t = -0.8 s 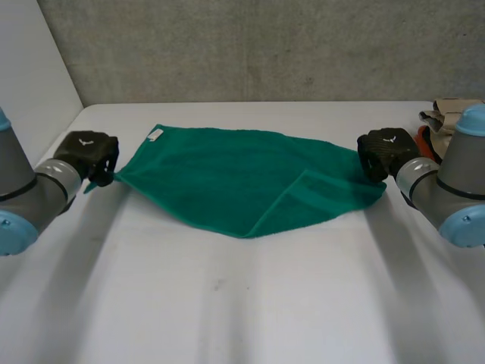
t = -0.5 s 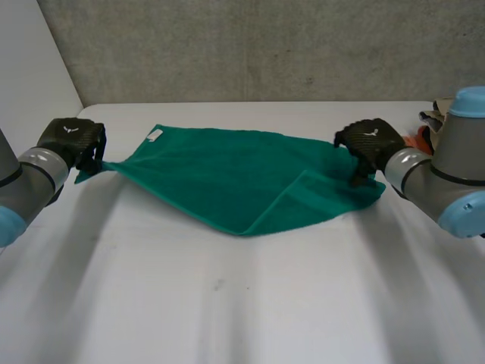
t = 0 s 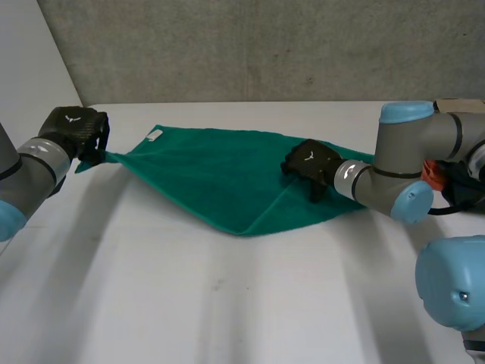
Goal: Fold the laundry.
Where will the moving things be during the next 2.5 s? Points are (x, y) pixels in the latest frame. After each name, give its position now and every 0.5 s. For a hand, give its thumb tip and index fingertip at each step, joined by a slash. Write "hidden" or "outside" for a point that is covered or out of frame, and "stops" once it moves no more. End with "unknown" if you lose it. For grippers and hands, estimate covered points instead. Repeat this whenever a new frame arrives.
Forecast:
green towel: (242, 176) (239, 171) (239, 173) (250, 200) (258, 193) (246, 53)
left gloved robot hand: (94, 161)/(102, 155) (89, 157)/(96, 150) (92, 158)/(99, 151) (85, 201)/(94, 194) (77, 246)/(89, 239) outside
right gloved robot hand: (314, 200)/(285, 171) (329, 183)/(304, 160) (312, 193)/(291, 174) (353, 214)/(329, 194) (402, 235)/(373, 211) outside

